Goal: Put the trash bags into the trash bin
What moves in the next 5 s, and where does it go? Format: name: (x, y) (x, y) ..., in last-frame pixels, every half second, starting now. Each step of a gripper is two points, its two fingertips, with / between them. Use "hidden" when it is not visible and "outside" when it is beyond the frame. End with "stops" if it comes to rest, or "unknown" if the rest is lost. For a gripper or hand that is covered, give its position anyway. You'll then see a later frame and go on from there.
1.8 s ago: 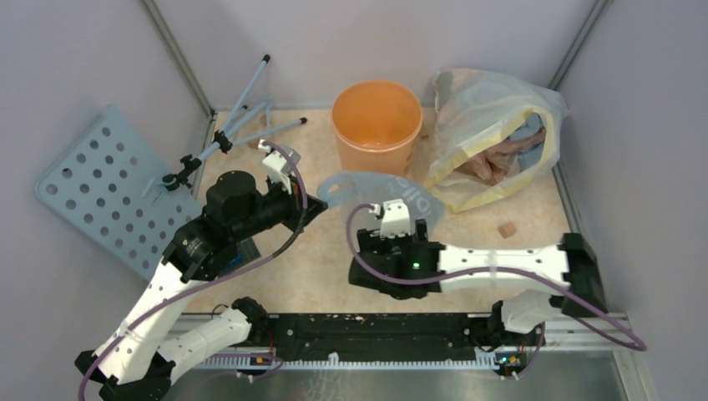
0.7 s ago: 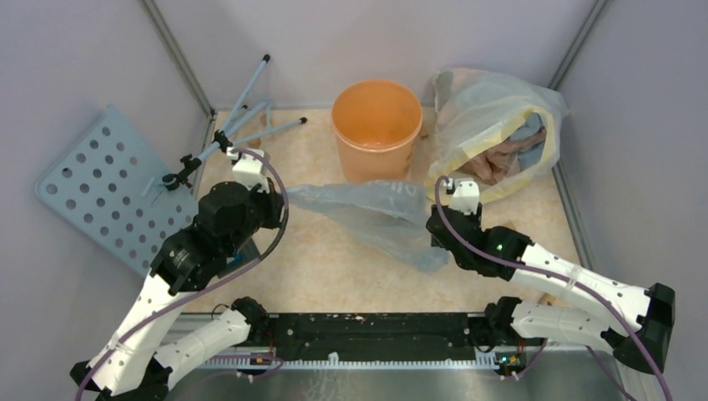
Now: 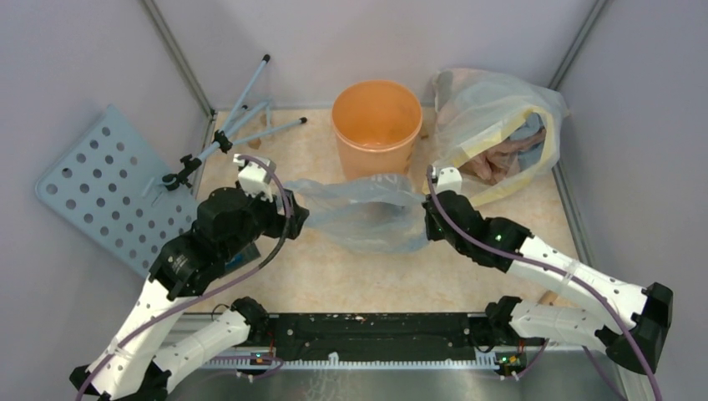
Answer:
translucent blue trash bag: (364, 213) (353, 213) (367, 227) (372, 225) (377, 229) (376, 230) (386, 220) (387, 220) (387, 219) (399, 227) (411, 235)
robot's left gripper: (279, 204)/(306, 210) (280, 195)/(280, 195) (351, 219)/(351, 219) (376, 224)/(376, 224) (386, 228)/(386, 228) (403, 233)/(403, 233) (416, 235)/(416, 235) (407, 244)/(407, 244) (376, 247)/(376, 247) (377, 234)/(377, 234) (402, 226)/(403, 228)
robot's right gripper: (427, 217)/(427, 217) (404, 196)/(405, 196) (397, 197)/(398, 197) (396, 201)/(396, 201) (398, 203)/(398, 202) (398, 205)/(399, 205) (401, 206)/(402, 206) (413, 193)/(413, 193) (422, 185)/(422, 185) (427, 182)/(427, 182) (391, 200)/(392, 200)

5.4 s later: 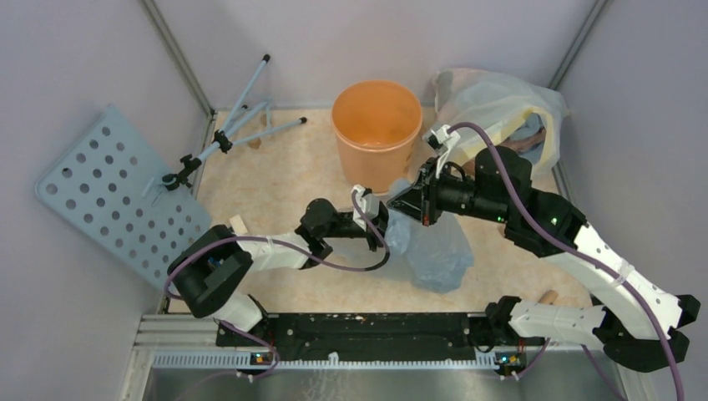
translucent blue trash bag: (420, 241) (397, 247) (368, 238) (360, 224) (369, 220) (378, 217) (376, 216) (370, 217) (369, 217) (371, 218) (375, 221)
robot's left gripper: (418, 233)/(418, 236) (405, 243)/(405, 246) (379, 215)/(380, 217) (386, 217)/(386, 217) (383, 209)/(387, 216) (360, 187)/(377, 210) (352, 185)/(372, 215) (333, 178)/(359, 204) (333, 174)/(359, 199) (352, 179)/(352, 179) (362, 183)/(362, 183)
robot's right gripper: (388, 201)/(388, 201) (399, 192)/(399, 192) (359, 181)/(359, 180) (397, 209)/(397, 209) (419, 212)/(430, 208) (422, 212)/(437, 207) (415, 204)/(428, 200) (408, 197)/(420, 193) (405, 196)/(417, 192) (413, 199)/(435, 191) (410, 219)/(429, 197)

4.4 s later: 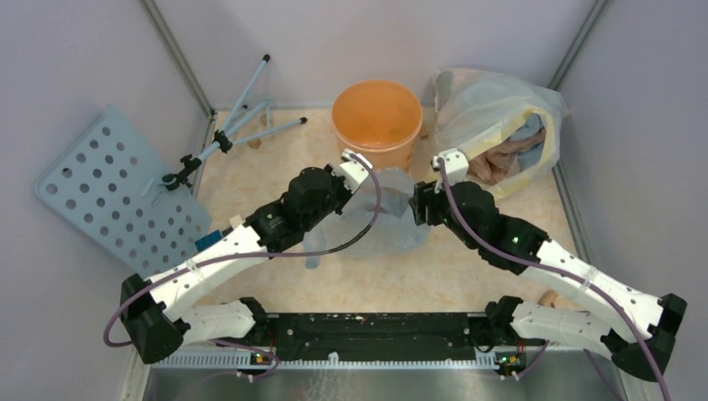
translucent blue trash bag: (371, 217) (374, 221) (375, 222) (373, 220) (369, 223) (365, 228) (369, 225) (377, 225) (377, 224) (380, 223) (386, 221)
robot's left gripper: (350, 182)/(350, 182) (362, 180)/(362, 180) (361, 188)/(361, 188) (360, 188)/(360, 188) (354, 192)/(354, 192) (364, 197)/(364, 197) stops
robot's right gripper: (411, 198)/(431, 191) (412, 216)/(431, 195) (381, 237)/(381, 236) (363, 243)/(363, 243) (390, 211)/(391, 211) (372, 217)/(372, 217) (365, 217)/(365, 216) (430, 203)/(432, 203) (423, 215)/(438, 208) (409, 217)/(431, 204) (452, 199)/(483, 198)

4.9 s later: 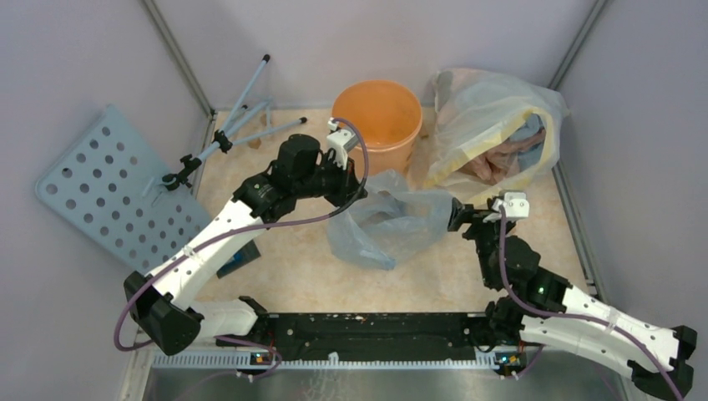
translucent blue trash bag: (387, 220) (376, 223) (364, 223) (364, 223) (369, 223) (377, 223) (385, 221) (393, 219) (400, 216) (403, 213) (406, 209)
robot's left gripper: (367, 193)/(367, 193) (366, 193)/(366, 193) (367, 193)/(367, 193) (369, 192)/(369, 192) (370, 192)/(370, 192) (380, 193)/(380, 193) (383, 192)/(383, 192) (382, 200)/(382, 200) (384, 195)/(384, 195) stops
robot's right gripper: (455, 197)/(487, 198) (421, 212)/(437, 199) (364, 243)/(364, 243) (358, 219)/(358, 219) (393, 208)/(394, 208) (374, 217)/(375, 216) (375, 216)/(375, 216) (391, 202)/(392, 201) (391, 201)/(392, 201) (390, 191)/(391, 191) (398, 182)/(398, 182)

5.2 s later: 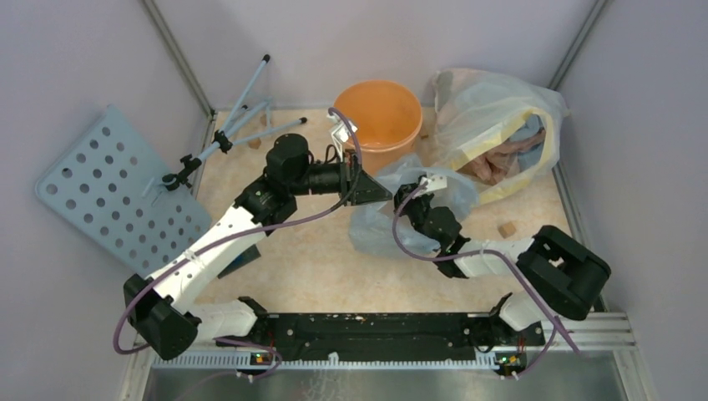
translucent blue trash bag: (407, 207) (401, 204) (398, 205) (396, 210) (394, 215) (392, 218) (403, 221) (408, 223) (398, 222) (362, 225) (341, 232)
robot's left gripper: (392, 195)/(392, 195) (402, 174)/(402, 174) (399, 171)/(399, 171) (391, 181)/(391, 181) (394, 183)/(394, 183) (409, 186)/(409, 186) (385, 195)/(385, 195) (369, 206)/(369, 206) (369, 192)/(369, 192) (369, 188)/(369, 188) (367, 194)/(367, 194)
robot's right gripper: (392, 180)/(393, 180) (378, 193)/(378, 193) (375, 189)/(375, 189) (385, 185)/(385, 185) (375, 192)/(376, 192) (367, 187)/(367, 187) (417, 195)/(417, 195) (408, 196)/(416, 194) (403, 194)/(429, 180) (406, 212)/(434, 192) (389, 237)/(405, 216)

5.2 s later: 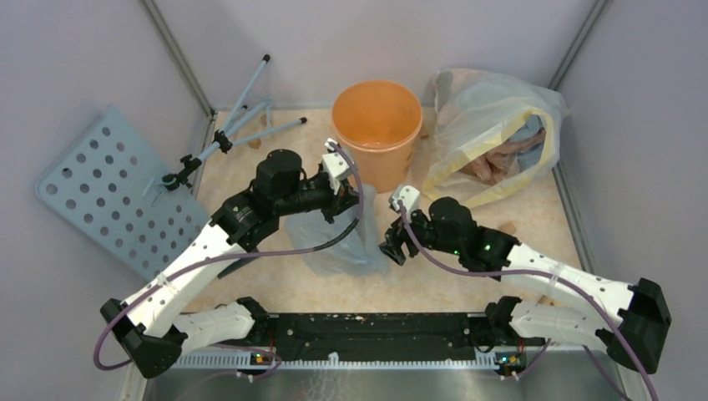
translucent blue trash bag: (337, 235) (334, 233) (333, 231) (333, 230) (338, 229) (341, 233) (343, 233) (345, 225) (353, 217) (328, 206) (326, 199)
robot's left gripper: (364, 198)/(364, 198) (354, 196)/(354, 196) (351, 194)/(351, 194) (350, 193)/(350, 193) (347, 193)/(347, 193) (347, 194)/(347, 194) (345, 192)/(345, 192) (320, 170)/(332, 181) (297, 172)/(329, 187) (286, 210)/(311, 213) (276, 205)/(303, 205)
robot's right gripper: (377, 247)/(390, 226) (360, 285)/(363, 258) (355, 287)/(355, 264) (360, 282)/(362, 262) (369, 270)/(376, 244) (372, 260)/(382, 236) (363, 263)/(363, 262) (393, 225)/(394, 224) (396, 210)/(396, 210) (355, 213)/(355, 213) (351, 215)/(351, 214)

